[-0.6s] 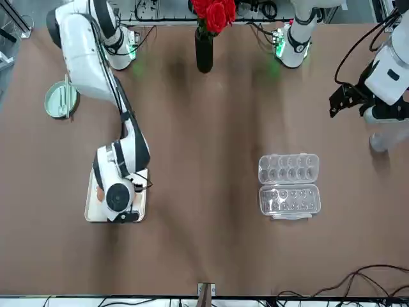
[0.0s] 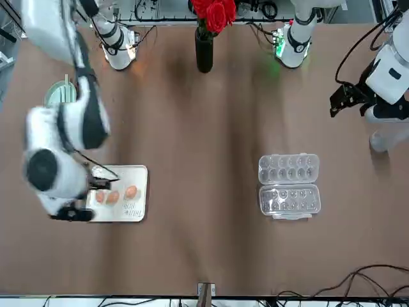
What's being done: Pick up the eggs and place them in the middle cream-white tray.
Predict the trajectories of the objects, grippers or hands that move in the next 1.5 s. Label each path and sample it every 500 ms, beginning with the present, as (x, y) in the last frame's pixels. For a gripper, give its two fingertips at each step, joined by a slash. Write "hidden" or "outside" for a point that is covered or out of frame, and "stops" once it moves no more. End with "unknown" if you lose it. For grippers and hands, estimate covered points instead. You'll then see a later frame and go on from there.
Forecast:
left gripper: (72, 202)/(79, 202) outside outside (1, 162)/(3, 158)

